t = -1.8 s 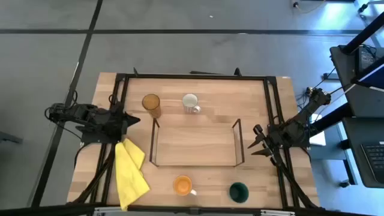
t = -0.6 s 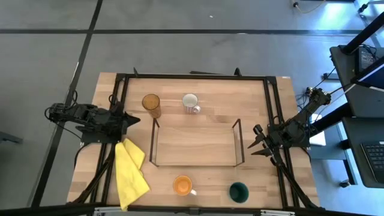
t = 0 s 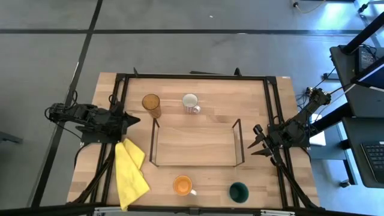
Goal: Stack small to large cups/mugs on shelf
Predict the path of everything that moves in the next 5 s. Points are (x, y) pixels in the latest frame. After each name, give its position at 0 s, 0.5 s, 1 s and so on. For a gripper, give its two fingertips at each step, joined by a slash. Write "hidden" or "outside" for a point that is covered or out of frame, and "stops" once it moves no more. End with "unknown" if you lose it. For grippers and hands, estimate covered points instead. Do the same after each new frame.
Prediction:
robot's left gripper: (140, 120)/(140, 120) (140, 120)/(140, 120) (140, 120)/(140, 120) (142, 111)/(142, 111) (119, 85)/(119, 86) (126, 89)/(126, 90) (133, 103)/(133, 103) (144, 101)/(144, 106) (150, 108)/(148, 113) (150, 107)/(149, 112) (155, 109)/(154, 114)

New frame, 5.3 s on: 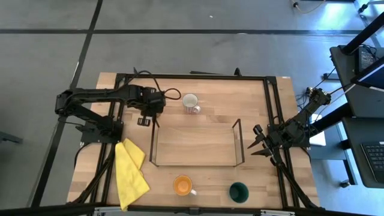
tall amber glass: (152, 106) (155, 103) (159, 100) (163, 116) (167, 133) (169, 142) hidden hidden hidden hidden hidden
robot's left gripper: (153, 108)/(152, 111) (144, 104)/(144, 104) (149, 108)/(148, 108) (169, 136)/(169, 136) (163, 146)/(163, 146) (163, 144)/(163, 144) (160, 145)/(160, 145) stops

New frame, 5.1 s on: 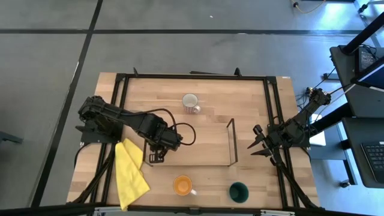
robot's left gripper: (160, 144)/(160, 146) (163, 142)/(163, 144) (174, 137)/(174, 139) (180, 128)/(180, 131) (180, 130)/(181, 133) (182, 124)/(182, 127) (181, 123)/(181, 126) (179, 125)/(179, 127) (171, 124)/(172, 127) stops
robot's right gripper: (250, 154)/(247, 149) (250, 154)/(247, 149) (250, 154)/(247, 149) (250, 155)/(247, 149) (278, 125)/(275, 118) (260, 148)/(256, 142) (248, 160)/(244, 151) (231, 133)/(231, 123) (252, 150)/(254, 145) (243, 180)/(246, 176) (243, 184)/(249, 178)

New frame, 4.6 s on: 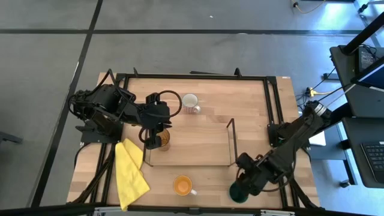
dark green cup: (238, 193) (238, 193) (236, 190) (233, 187) (225, 182) (214, 159) (211, 145) stops
robot's left gripper: (171, 124)/(171, 126) (171, 125)/(171, 128) (172, 121)/(172, 123) (172, 119)/(173, 121) (172, 124)/(172, 127) (168, 135)/(169, 137) (169, 135)/(169, 137) (172, 135)/(173, 137) (177, 134)/(177, 136) (165, 132)/(165, 134) (142, 122)/(143, 126)
robot's right gripper: (241, 180)/(244, 176) (244, 186)/(250, 179) (243, 189)/(248, 183) (238, 180)/(239, 179) (225, 173)/(225, 172) (212, 149)/(212, 148) (215, 137)/(215, 137) (211, 137)/(212, 134) (208, 132)/(209, 126) (200, 116)/(201, 113) (203, 110)/(207, 102)

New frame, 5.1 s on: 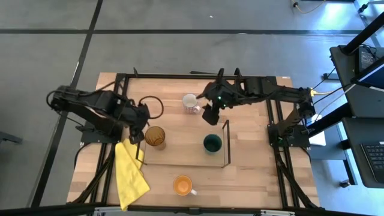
dark green cup: (212, 144) (212, 144) (212, 144) (212, 144) (211, 144) (211, 144) (211, 144) (211, 144) (207, 144) (202, 145) (196, 146)
robot's left gripper: (142, 125)/(143, 129) (152, 125)/(152, 129) (153, 127)/(153, 131) (150, 129)/(150, 130) (150, 127)/(150, 129) (152, 123)/(153, 125) (164, 129)/(164, 131) (163, 129)/(164, 131) (162, 126)/(162, 129) stops
robot's right gripper: (203, 107)/(207, 98) (203, 103)/(208, 94) (203, 103)/(208, 94) (203, 103)/(208, 94) (203, 103)/(208, 94) (209, 108)/(213, 99) (219, 131)/(223, 122) (215, 137)/(218, 128) (214, 138)/(215, 134) (208, 137)/(208, 137) (200, 137)/(200, 137)

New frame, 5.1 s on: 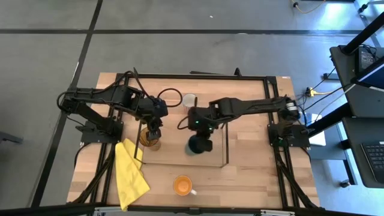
dark green cup: (195, 146) (185, 144) (178, 141) (178, 140) (175, 139) (173, 139) stops
robot's left gripper: (162, 123)/(163, 126) (154, 124)/(154, 126) (145, 117)/(146, 119) stops
robot's right gripper: (196, 137)/(196, 136) (186, 135)/(186, 135) (180, 130)/(180, 130) (180, 132)/(180, 131) (178, 132)/(179, 129) (175, 133)/(175, 130) (173, 134)/(174, 130) (174, 136)/(175, 133) (173, 129)/(173, 125) (187, 99)/(189, 96) (196, 97)/(199, 94)

